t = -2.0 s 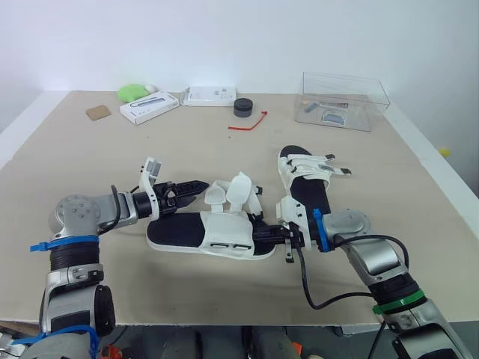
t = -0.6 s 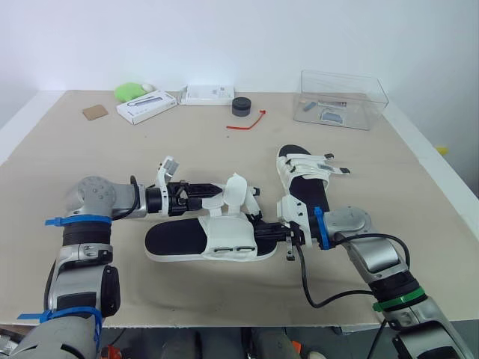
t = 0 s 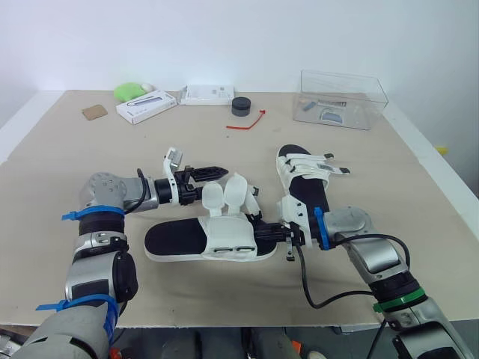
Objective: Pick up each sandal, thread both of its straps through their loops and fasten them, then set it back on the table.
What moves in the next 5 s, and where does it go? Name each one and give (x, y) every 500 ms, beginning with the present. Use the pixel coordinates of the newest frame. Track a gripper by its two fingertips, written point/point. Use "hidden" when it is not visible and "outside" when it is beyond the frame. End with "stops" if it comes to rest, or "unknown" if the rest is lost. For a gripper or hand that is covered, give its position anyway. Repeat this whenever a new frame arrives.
left gripper: (228, 171)/(215, 191) (225, 155)/(213, 176) (223, 156)/(216, 162) (225, 150)/(222, 153) (220, 196)/(217, 200) (209, 221)/(208, 216) (194, 232)/(195, 211) (185, 242)/(186, 211) (199, 251)/(198, 231) (213, 260)/(209, 251) (221, 257)/(216, 256)

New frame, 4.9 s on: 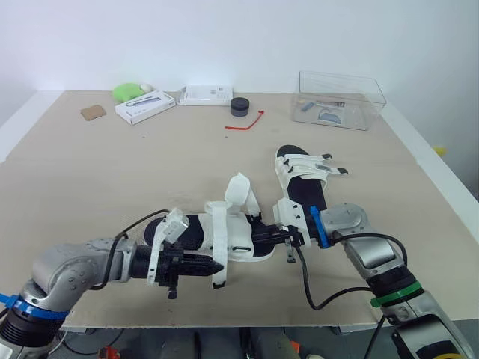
left gripper: (224, 267)/(219, 266) (212, 215)/(208, 216) (216, 220)/(212, 221) (219, 226)/(215, 227) (221, 229)/(218, 229) (224, 231)/(220, 231) (223, 244)/(219, 243) (224, 248)/(218, 241) (233, 215)/(220, 199) (231, 234)/(221, 227) (228, 258)/(217, 244)

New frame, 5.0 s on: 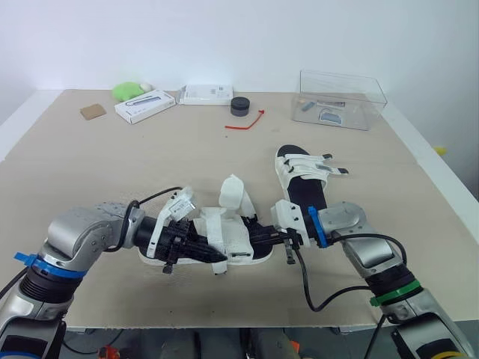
left gripper: (228, 258)/(217, 244) (204, 274)/(207, 245) (200, 319)/(202, 283) (222, 298)/(213, 265) (227, 286)/(218, 268) (221, 289)/(217, 285) (213, 314)/(210, 310) (184, 307)/(194, 258) (199, 299)/(218, 267) (218, 277)/(229, 257) (224, 212)/(218, 209)

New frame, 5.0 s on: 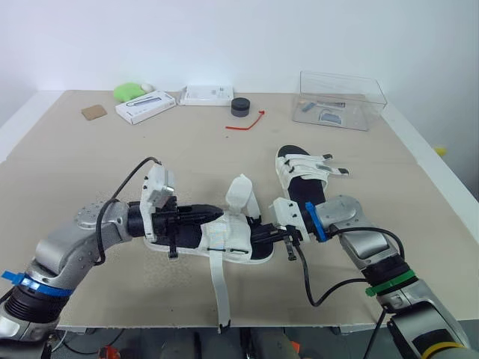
left gripper: (224, 212)/(218, 209) (221, 241)/(222, 229) (202, 301)/(224, 267) (219, 302)/(236, 282) (237, 257)/(237, 254) (225, 197)/(222, 198) (224, 202)/(220, 202) (222, 207)/(219, 206) (228, 182)/(215, 170) (232, 199)/(227, 198) (221, 208)/(218, 206)

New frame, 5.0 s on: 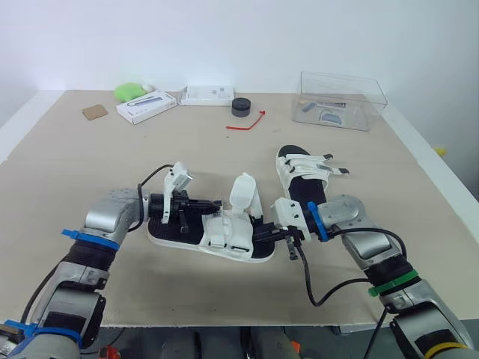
left gripper: (221, 208)/(218, 206) (220, 203)/(216, 202) (228, 187)/(221, 191) (234, 185)/(222, 191) (243, 180)/(229, 191) (238, 190)/(228, 198) (240, 217)/(233, 217) (243, 220)/(236, 220) (255, 224)/(248, 224) (264, 215)/(255, 216) (266, 214)/(258, 214)

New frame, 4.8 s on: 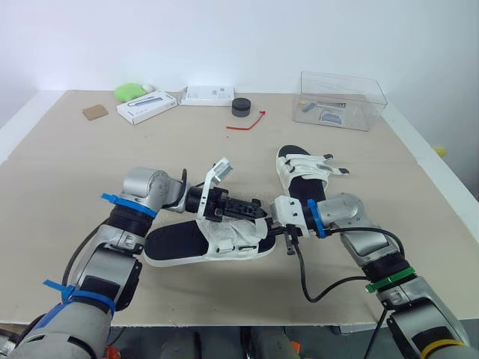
white sandal with black insole: (210, 239) (210, 239) (210, 239) (210, 239) (210, 239) (210, 239) (209, 239) (208, 239) (211, 238) (213, 233) (215, 228)
left gripper: (267, 214)/(258, 215) (265, 214)/(258, 214) (262, 213)/(258, 213) (260, 224)/(259, 220) (259, 242)/(262, 232) (257, 260)/(265, 244) (231, 270)/(238, 248) (203, 281)/(204, 252) (232, 307)/(225, 270) (240, 299)/(232, 265) (249, 291)/(239, 261)

